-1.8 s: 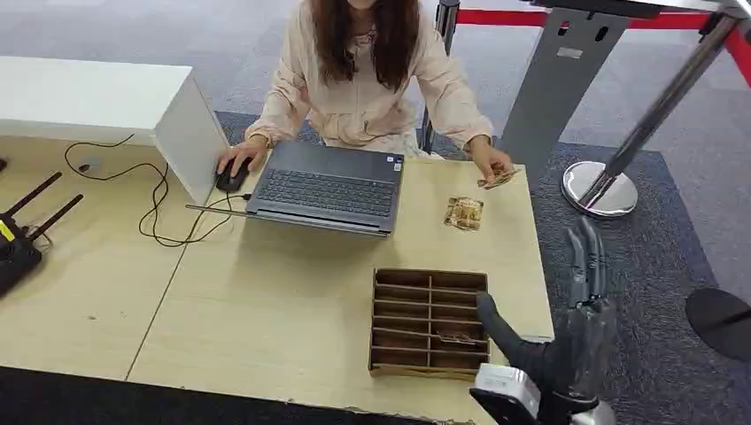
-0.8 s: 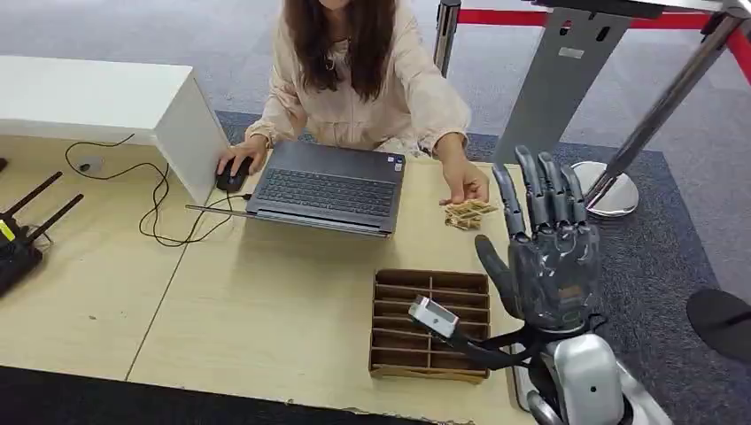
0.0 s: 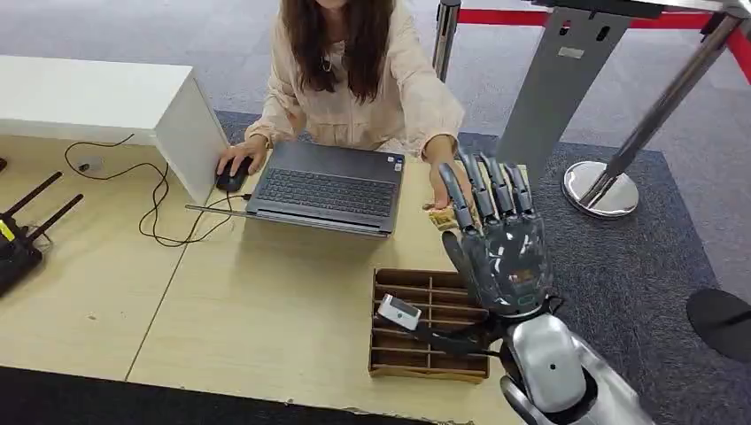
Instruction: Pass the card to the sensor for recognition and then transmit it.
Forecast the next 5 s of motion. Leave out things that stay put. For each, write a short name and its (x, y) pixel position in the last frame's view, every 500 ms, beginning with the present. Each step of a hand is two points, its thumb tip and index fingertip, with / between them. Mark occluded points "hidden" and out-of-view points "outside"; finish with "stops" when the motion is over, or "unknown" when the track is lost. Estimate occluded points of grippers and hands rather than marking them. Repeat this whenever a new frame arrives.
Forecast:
yellow illustrated card: (452, 212) (449, 216) (448, 218) hidden hidden (535, 274) (514, 295) (510, 297) (513, 296) (533, 295) (553, 295)
robot hand: (447, 234)/(444, 166) (437, 243)/(425, 168) (432, 231)/(422, 215) (429, 226)/(424, 213) (447, 229)/(442, 214) (515, 277)/(504, 257) (518, 299)/(507, 281) (514, 300)/(504, 282) (514, 298)/(506, 282) (528, 296)/(523, 282) (542, 294)/(541, 282)
human hand on the right: (440, 208)/(453, 210) (439, 210)/(452, 212) (434, 209)/(451, 211) (373, 163)/(382, 174) (363, 133)/(365, 143) (357, 148)/(364, 153) stops

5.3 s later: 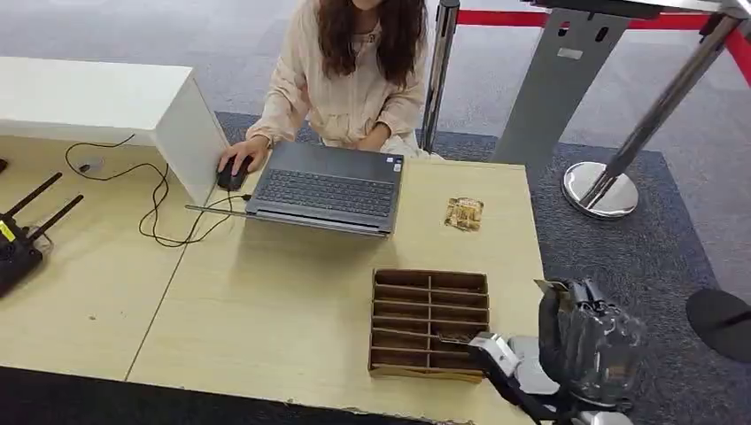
yellow illustrated card: (566, 295) (569, 306) (573, 319) (565, 335) (555, 342) (555, 318) (558, 257) (525, 187) (483, 155) hidden hidden
robot hand: (550, 294)/(552, 282) (556, 305)/(557, 295) (563, 318)/(564, 309) (558, 334)/(561, 325) (548, 342)/(553, 331) (548, 317)/(557, 305) (551, 254)/(564, 243) (521, 185)/(527, 168) (478, 154)/(485, 139) (455, 161)/(467, 130) (437, 174)/(455, 124)
human hand on the right: (357, 148)/(364, 153) (357, 148)/(364, 153) (357, 148)/(364, 153) (357, 148)/(364, 153) (357, 148)/(364, 153) (357, 148)/(364, 153) (357, 148)/(364, 153) (357, 148)/(364, 153) (395, 120)/(397, 136) (411, 129)/(416, 144) (420, 150)/(430, 160)

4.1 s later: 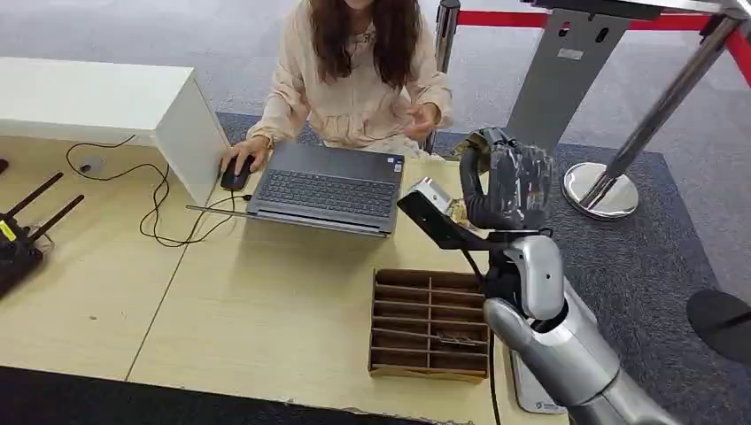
yellow illustrated card: (475, 150) hidden hidden hidden (488, 177) (471, 186) (458, 193) stops
robot hand: (469, 150)/(476, 135) (451, 164)/(464, 129) (433, 177)/(452, 122) (415, 190)/(440, 116) (400, 196)/(426, 114) (403, 231)/(471, 149) (422, 261)/(508, 185) (457, 272)/(512, 211) (472, 286)/(503, 236) (475, 299)/(494, 263) (467, 315)/(497, 260)
human hand on the right: (405, 113)/(405, 131) (413, 133)/(419, 148) (421, 154)/(433, 164) (429, 175)/(447, 180) (472, 175)/(487, 179) (404, 160)/(414, 164) (343, 140)/(349, 144) (336, 119)/(339, 122) (371, 21)/(376, 11) (384, 23)/(387, 11) (384, 23)/(387, 10)

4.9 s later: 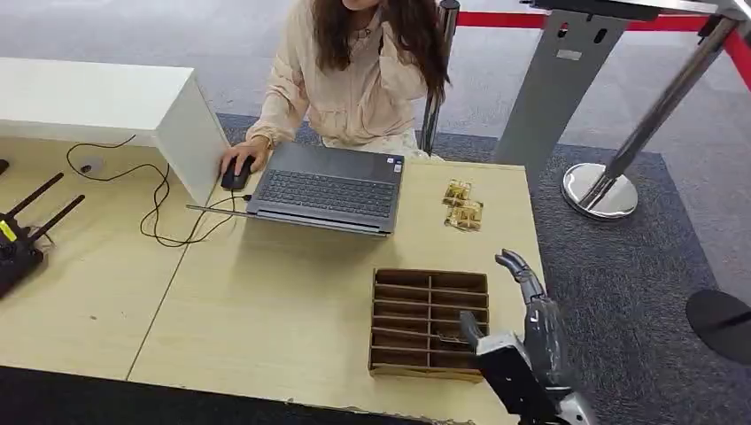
robot hand: (465, 313)/(496, 257) (475, 319)/(498, 271) (486, 325)/(500, 285) (466, 333)/(474, 289) (444, 346)/(449, 303) (423, 358)/(423, 318) (408, 371)/(410, 313) (410, 372)/(407, 317) (422, 370)/(421, 321) (432, 363)/(431, 321) (440, 356)/(443, 318)
human hand on the right: (384, 23)/(387, 11) (383, 20)/(387, 8) (383, 17)/(386, 6) (387, 16)/(391, 5) (388, 14)/(387, 4) (388, 12)/(384, 3) (388, 11)/(383, 2) (391, 9)/(386, 1) outside outside outside

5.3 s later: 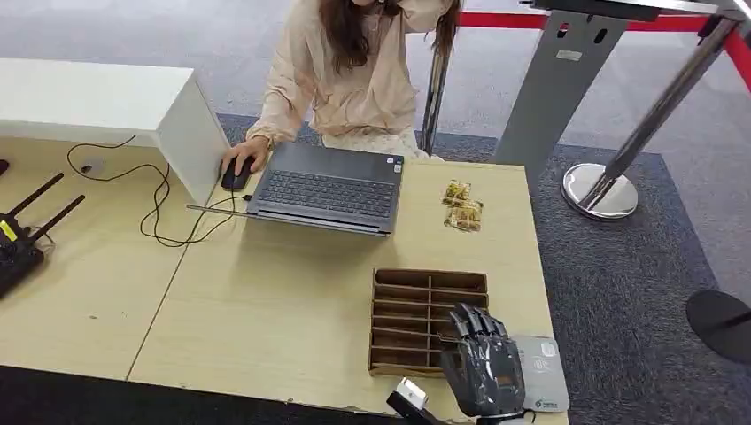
orange illustrated card: (456, 340) (456, 340) (456, 340) (456, 340) (458, 338) (458, 337) (460, 336) (462, 332) (465, 321) (448, 295) (431, 282)
robot hand: (446, 352)/(452, 313) (447, 351)/(453, 314) (447, 350)/(454, 315) (447, 351)/(453, 315) (449, 345)/(446, 333) (449, 344)/(446, 332) (451, 343)/(449, 330) (452, 340)/(451, 327) (454, 330)/(455, 316) (458, 313)/(460, 301) (449, 304)/(452, 290)

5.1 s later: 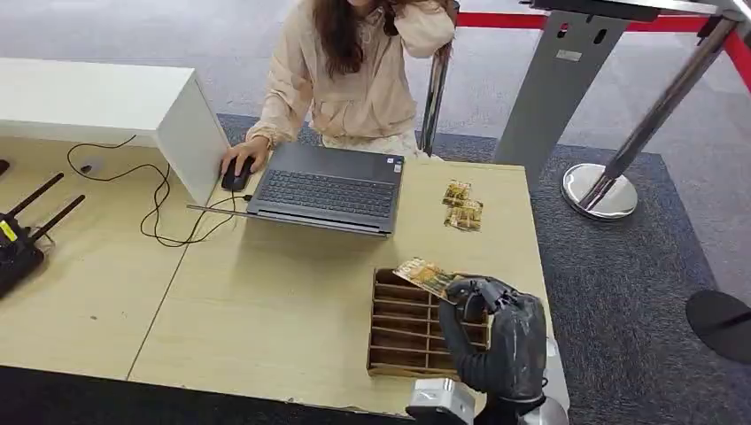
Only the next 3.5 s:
orange illustrated card: (428, 279) (428, 249) (424, 212) (420, 195) (419, 193) (417, 191) (423, 186) (434, 179)
robot hand: (446, 303)/(449, 288) (446, 273)/(448, 260) (444, 235)/(444, 224) (438, 214)/(438, 203) (432, 208)/(432, 196) (425, 201)/(425, 189) (411, 216)/(424, 185) (391, 246)/(427, 181)
human hand on the right: (392, 9)/(390, 1) (392, 9)/(388, 2) (373, 21)/(368, 20) (372, 59)/(370, 62) (391, 110)/(395, 112) (410, 161)/(420, 162) (417, 180)/(432, 181) (416, 177)/(434, 179)

